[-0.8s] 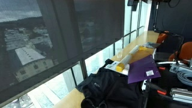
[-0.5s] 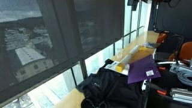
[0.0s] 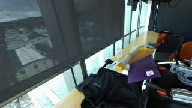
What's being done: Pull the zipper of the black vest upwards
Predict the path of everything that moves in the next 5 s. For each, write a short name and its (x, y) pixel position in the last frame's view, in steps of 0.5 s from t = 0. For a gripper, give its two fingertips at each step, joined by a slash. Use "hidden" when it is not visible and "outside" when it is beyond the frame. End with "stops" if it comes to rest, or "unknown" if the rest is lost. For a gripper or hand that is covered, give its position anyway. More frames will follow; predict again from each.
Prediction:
gripper: (133, 11)/(130, 6) (128, 20)/(123, 18) (121, 39)/(116, 41) (121, 50)/(117, 54) (121, 58)/(117, 63) (117, 65)/(114, 71) (120, 68)/(116, 74) (120, 70)/(117, 76) (120, 71)/(117, 77) (120, 72)/(117, 77) (120, 74)/(118, 76)

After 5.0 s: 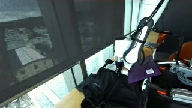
small metal zipper pull: (119, 75) (119, 75) (116, 77) (112, 83) (105, 90) (99, 97) (95, 103) (94, 105) (96, 103) (98, 102) (98, 103)
gripper: (120, 74)/(118, 76) (119, 75)/(119, 76) (117, 77)/(117, 78) (113, 83)/(113, 83) (106, 90)/(105, 90) (100, 97)/(99, 98) (95, 102)/(95, 103) (95, 104)/(94, 105) (97, 100)/(97, 100) (100, 95)/(100, 97) (105, 84)/(103, 90)

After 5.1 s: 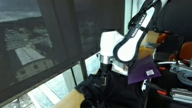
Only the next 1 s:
gripper: (105, 80)/(103, 87) (111, 59)/(107, 64) (119, 50)/(115, 53)

